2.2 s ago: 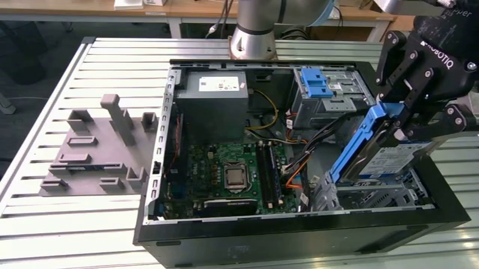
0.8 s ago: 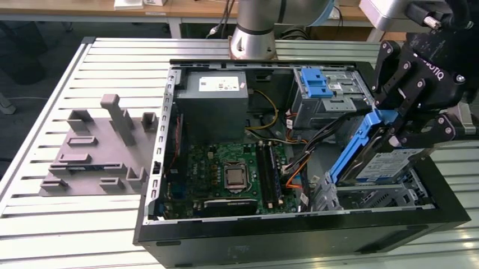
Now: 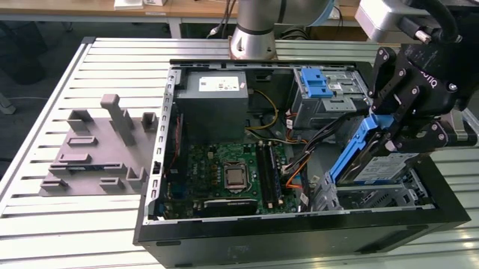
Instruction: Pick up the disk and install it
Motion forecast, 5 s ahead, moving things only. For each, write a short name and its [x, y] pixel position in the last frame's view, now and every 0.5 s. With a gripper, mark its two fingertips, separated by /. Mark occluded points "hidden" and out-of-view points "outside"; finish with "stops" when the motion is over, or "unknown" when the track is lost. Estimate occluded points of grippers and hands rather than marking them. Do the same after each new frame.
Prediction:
hard disk in blue caddy: [377, 157] [376, 159] [374, 161] [373, 163] [372, 165] [371, 166] [370, 168] [369, 170] [368, 171] [366, 173] [363, 178]
black two-finger gripper: [377, 154]/[373, 143] [375, 156]/[372, 146] [373, 159]/[370, 148] [371, 161]/[368, 151] [369, 163]/[366, 153] [367, 165]/[364, 155] [365, 167]/[362, 157] [364, 169]/[361, 159] [362, 171]/[359, 160] [361, 173]/[358, 162] [360, 174]/[356, 161]

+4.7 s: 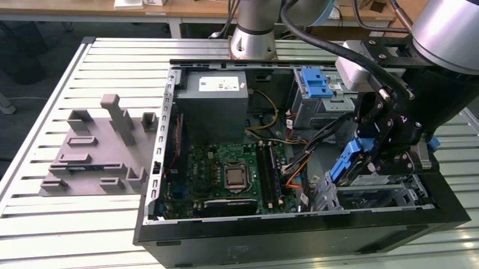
hard disk in blue caddy: [366, 173] [361, 181] [356, 187] [352, 194] stops
black two-finger gripper: [360, 173]/[357, 163] [359, 174]/[355, 159] [358, 176]/[352, 157] [356, 177]/[347, 155] [354, 173]/[348, 159] [352, 170]/[350, 164] [352, 169]/[350, 165] [352, 169]/[351, 165] [352, 169]/[351, 165] [359, 168]/[357, 164] [366, 167]/[365, 164]

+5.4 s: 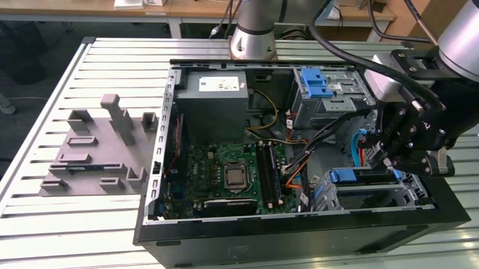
black two-finger gripper: [373, 167]/[371, 163] [374, 165]/[372, 161] [375, 163]/[373, 160] [377, 163]/[375, 159] [379, 162]/[377, 159] [381, 162]/[379, 158] [383, 161]/[381, 157] [383, 157]/[381, 153] [383, 153]/[382, 149] [384, 149]/[382, 146] [384, 146]/[382, 142]

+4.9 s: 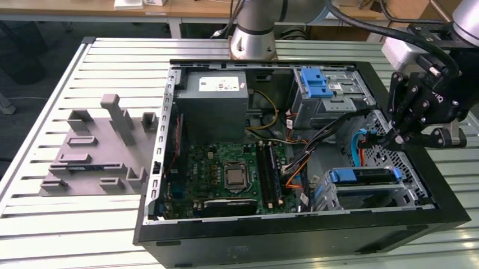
black two-finger gripper: [384, 146]/[382, 143] [382, 144]/[380, 140] [380, 141]/[378, 138] [378, 139]/[376, 135] [379, 141]/[376, 132] [379, 141]/[375, 130] [377, 140]/[373, 129] [377, 143]/[373, 131] [377, 145]/[373, 134] [377, 148]/[373, 136] [376, 150]/[372, 138]

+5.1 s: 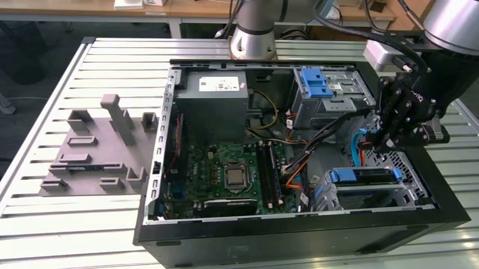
black two-finger gripper: [376, 151]/[372, 139] [377, 154]/[373, 142] [377, 158]/[374, 146] [378, 161]/[374, 149] [378, 161]/[374, 149] [378, 160]/[374, 149] [377, 160]/[374, 151] [376, 162]/[374, 154] [375, 164]/[373, 157] [372, 164]/[370, 160] [373, 165]/[371, 162]

